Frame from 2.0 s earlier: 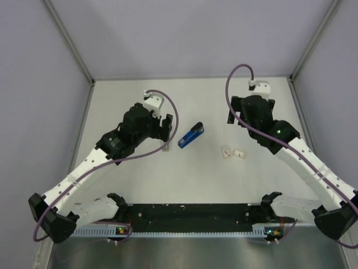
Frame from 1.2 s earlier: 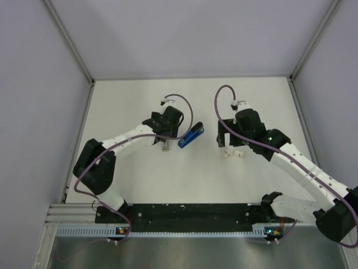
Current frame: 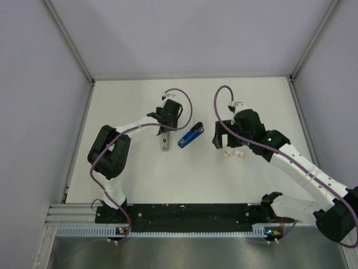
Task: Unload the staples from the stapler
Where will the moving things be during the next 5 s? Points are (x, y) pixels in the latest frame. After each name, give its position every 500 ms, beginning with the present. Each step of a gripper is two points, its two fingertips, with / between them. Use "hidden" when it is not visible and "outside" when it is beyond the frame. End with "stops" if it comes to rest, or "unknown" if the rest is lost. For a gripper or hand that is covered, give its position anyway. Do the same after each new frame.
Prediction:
grey and black stapler: (166, 136) (165, 135) (164, 130) (176, 145) (184, 162) (185, 171) (184, 175) (184, 176) (186, 174) (192, 162) (191, 165)
robot's left gripper: (161, 125)/(171, 125) (163, 125)/(169, 125) (163, 120)/(169, 121) (175, 133)/(180, 136) (188, 150)/(189, 155) (190, 160)/(190, 165) (190, 163)/(190, 168) (190, 165)/(189, 171) (189, 163)/(189, 168) (192, 148)/(193, 154) (193, 153)/(193, 158)
robot's right gripper: (213, 141)/(233, 138) (212, 140)/(232, 137) (210, 142)/(229, 138) (207, 149)/(220, 143) (207, 162)/(215, 148) (200, 166)/(204, 148) (196, 170)/(197, 155) (192, 172)/(191, 161) (194, 178)/(193, 169) (200, 188)/(200, 180) (208, 172)/(209, 162)

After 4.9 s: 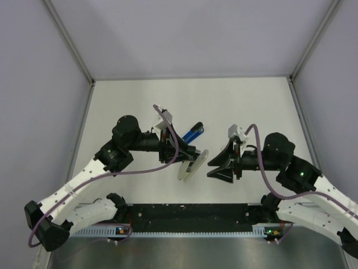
grey and black stapler: (192, 163) (186, 179) (184, 183) (185, 180) (184, 182) (182, 179) (180, 170) (180, 162) (177, 158) (174, 157) (170, 161)
robot's left gripper: (193, 151)/(193, 157) (191, 168)/(190, 174) (190, 172)/(189, 178) (191, 171)/(190, 176) (191, 171)/(191, 176) (191, 170)/(191, 175) (198, 152)/(199, 157) (198, 140)/(199, 145) (188, 124)/(191, 128) (178, 117)/(183, 119) (171, 124)/(178, 124)
robot's right gripper: (206, 174)/(207, 164) (201, 168)/(203, 157) (197, 176)/(197, 165) (194, 177)/(194, 169) (193, 177)/(192, 175) (195, 183)/(195, 181) (193, 185)/(193, 183) (191, 186)/(190, 184) (186, 189)/(185, 187) (177, 190)/(177, 188) (168, 193)/(168, 192)

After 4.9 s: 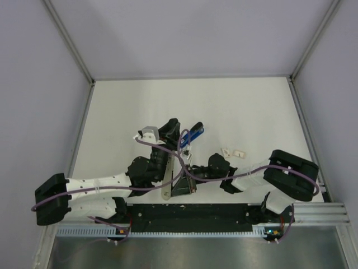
grey and black stapler: (170, 160) (167, 164) (168, 163) (171, 143) hidden hidden (154, 134) (157, 136) stops
robot's left gripper: (172, 123)/(179, 123) (168, 128)/(174, 129) (168, 128)/(175, 128) (168, 125)/(175, 126) (151, 112)/(158, 111) (151, 118)/(157, 118) (153, 125)/(158, 125) (153, 123)/(162, 123) (154, 119)/(164, 119) (182, 115)/(192, 120) (189, 120)/(202, 130)
robot's right gripper: (169, 193)/(169, 192) (163, 180)/(164, 179) (166, 178)/(167, 176) (187, 167)/(191, 164) (195, 170)/(200, 166) (197, 172)/(204, 167) (199, 173)/(206, 168) (200, 175)/(208, 169) (202, 176)/(211, 169) (206, 168)/(217, 158) (210, 171)/(221, 162)

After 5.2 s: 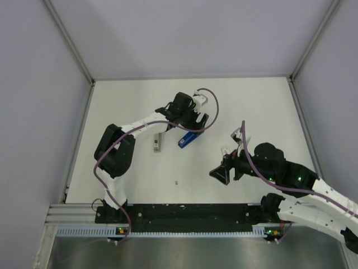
blue and black stapler: (191, 135) (191, 135) (191, 135) (191, 136) (191, 140) (197, 153) (199, 177) (200, 182) (202, 178) (204, 177) (202, 182)
robot's left gripper: (190, 121)/(203, 131) (191, 123)/(203, 133) (192, 126)/(201, 133) (195, 128)/(198, 131) (193, 130)/(197, 134) (198, 143)/(200, 147) (201, 171)/(201, 176) (203, 172)/(202, 177) (206, 168)/(206, 173) (208, 166)/(208, 172) (206, 172)/(205, 178)
robot's right gripper: (210, 172)/(221, 162) (209, 173)/(220, 163) (209, 173)/(220, 163) (209, 173)/(220, 164) (210, 170)/(222, 161) (217, 171)/(228, 158) (211, 177)/(218, 162) (209, 182)/(212, 169) (208, 184)/(209, 177) (212, 183)/(215, 170) (215, 177)/(218, 165)

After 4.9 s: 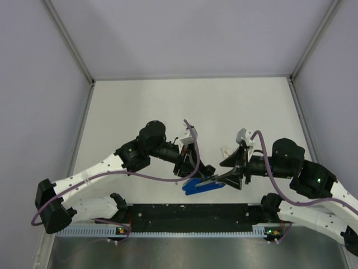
blue and black stapler: (202, 182) (202, 182) (202, 180) (199, 173) (193, 161) (186, 147) (187, 141) (192, 142) (194, 139) (195, 134) (194, 128)
robot's left gripper: (207, 172)/(206, 177) (206, 172)/(205, 178) (208, 170)/(207, 175) (211, 160)/(211, 166) (205, 138)/(207, 142) (188, 112)/(191, 114) (187, 107)/(192, 107) (199, 112)/(206, 113) (201, 112)/(208, 114) (198, 113)/(204, 115) (190, 118)/(197, 120)
robot's right gripper: (215, 177)/(219, 164) (212, 179)/(214, 171) (212, 182)/(212, 178) (210, 182)/(210, 180) (202, 178)/(202, 176) (195, 171)/(195, 170) (187, 170)/(188, 169) (186, 165)/(189, 164) (188, 162)/(193, 161) (198, 154)/(203, 152) (206, 153)/(212, 151)

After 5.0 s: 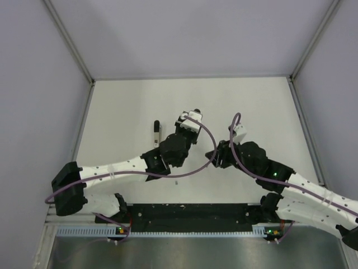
blue and black stapler: (194, 128) hidden hidden hidden hidden (169, 133) (169, 133) (169, 133) hidden hidden hidden
robot's left gripper: (191, 117)/(197, 120) (183, 110)/(189, 112) (182, 118)/(188, 119) (177, 129)/(182, 130) (170, 125)/(175, 126) (164, 125)/(172, 125) (163, 117)/(177, 118) (168, 126)/(182, 128) (174, 142)/(187, 145) stops
robot's right gripper: (206, 154)/(212, 152) (210, 155)/(216, 153) (211, 158)/(216, 156) (210, 160)/(216, 158) (209, 162)/(215, 159) (206, 161)/(215, 157) (216, 143)/(228, 141) (239, 139)/(251, 142) (243, 149)/(252, 152) (243, 153)/(250, 155) (244, 154)/(247, 156)

